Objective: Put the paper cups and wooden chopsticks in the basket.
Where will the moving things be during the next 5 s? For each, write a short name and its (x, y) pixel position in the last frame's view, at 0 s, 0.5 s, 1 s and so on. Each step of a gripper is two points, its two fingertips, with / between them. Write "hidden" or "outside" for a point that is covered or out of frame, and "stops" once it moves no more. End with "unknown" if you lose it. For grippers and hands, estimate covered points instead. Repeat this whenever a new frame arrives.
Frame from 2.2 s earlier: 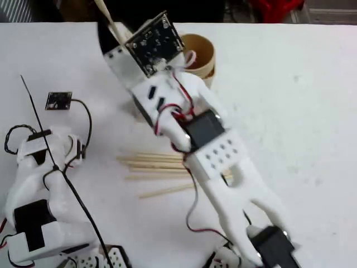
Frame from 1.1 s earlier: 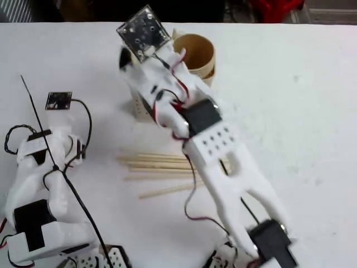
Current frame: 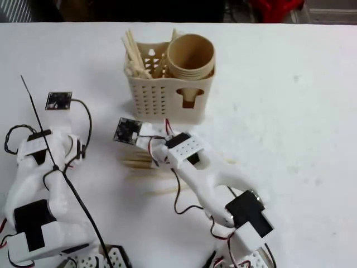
wooden chopstick: (186, 157) (186, 157) (186, 157) (186, 156) (185, 155) (186, 153) (186, 152) (186, 151) (182, 150) (179, 149) (183, 149)
wooden chopstick: (186, 159) (186, 159) (186, 159) (186, 159) (186, 159) (189, 159) (192, 158) (194, 158) stops
right gripper: (157, 164)/(162, 151) (158, 164)/(162, 151) (159, 162)/(163, 150) (161, 160)/(165, 148) (163, 158)/(167, 146) (164, 155)/(167, 145) (165, 152)/(167, 145) (165, 149)/(167, 144) (163, 147)/(165, 142) (162, 146)/(164, 141) (166, 146)/(169, 141)

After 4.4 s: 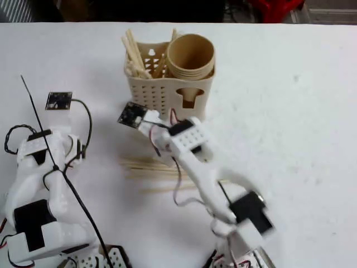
wooden chopstick: (178, 149) (182, 149) (181, 139) (165, 84) (150, 29) hidden (153, 80) stops
right gripper: (161, 146)/(163, 141) (166, 146)/(168, 141) (166, 134)/(169, 129) (152, 70)/(158, 67) (138, 7)/(146, 4) (141, 39)/(155, 34) (155, 104)/(166, 93) (163, 149)/(168, 135) (166, 159)/(169, 148) (168, 153)/(171, 144) (169, 148)/(173, 140)

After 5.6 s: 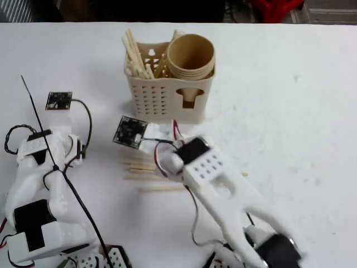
wooden chopstick: (175, 162) (175, 162) (175, 156) (179, 139) (158, 94) (131, 43) (124, 28) (122, 34) (124, 59) (125, 70) (125, 70)
right gripper: (161, 165)/(165, 153) (163, 165)/(165, 158) (165, 157)/(167, 152) (167, 137)/(169, 132) (143, 82)/(148, 78) (114, 19)/(121, 16) (107, 4)/(115, 1) (105, 8)/(113, 5) (133, 55)/(146, 47) (148, 109)/(159, 95) (93, 85)/(109, 60)

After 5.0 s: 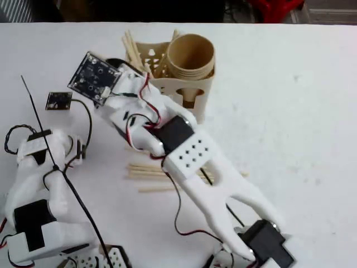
wooden chopstick: (125, 70) (132, 72) (139, 75) (143, 76) stops
wooden chopstick: (196, 162) (196, 162) (196, 162) (196, 162) (196, 162) (196, 162) (195, 162) (194, 162) hidden hidden (162, 36)
right gripper: (93, 85)/(109, 60) (113, 75)/(128, 56) (133, 64)/(147, 53) (150, 76)/(162, 67) (162, 122)/(170, 109) (172, 159)/(175, 144) (172, 159)/(174, 149) (172, 156)/(173, 149) (171, 139)/(173, 133) (170, 123)/(173, 118) (159, 51)/(167, 47)

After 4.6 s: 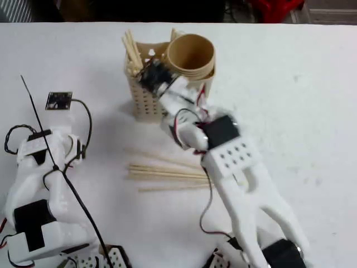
wooden chopstick: hidden (162, 36) (150, 28) hidden hidden hidden (167, 59) (167, 59) (167, 59) hidden hidden
wooden chopstick: (176, 161) (176, 161) (176, 161) (176, 161) (176, 161) (175, 160) (174, 160) hidden hidden (138, 30) (147, 30)
right gripper: (170, 119)/(173, 114) (157, 33)/(166, 31) (138, 4)/(147, 2) (150, 40)/(164, 34) (156, 76)/(172, 69) (154, 113)/(163, 106) (151, 149)/(155, 143) (154, 138)/(156, 132) (151, 95)/(156, 90) (120, 16)/(128, 12) (133, 11)/(141, 8)

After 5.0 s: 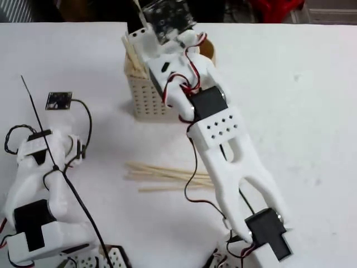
wooden chopstick: (147, 30) (155, 40) (163, 51) (166, 55) (166, 55) (166, 55) (166, 55) (166, 55) (166, 55) (166, 55) hidden
wooden chopstick: (181, 171) (181, 171) (181, 171) (181, 171) (181, 171) (181, 171) (181, 170) (182, 165) (177, 140) (164, 85) (148, 39)
wooden chopstick: (178, 176) (178, 176) (178, 176) (178, 176) (178, 176) (178, 176) (178, 179) (177, 182) stops
right gripper: (133, 11)/(141, 8) (147, 66)/(154, 58) (161, 120)/(168, 108) (165, 149)/(171, 136) (164, 160)/(168, 148) (162, 171)/(165, 160) (161, 170)/(163, 163) (163, 163)/(165, 158) (164, 136)/(168, 131) (157, 83)/(164, 80) (137, 30)/(146, 28)

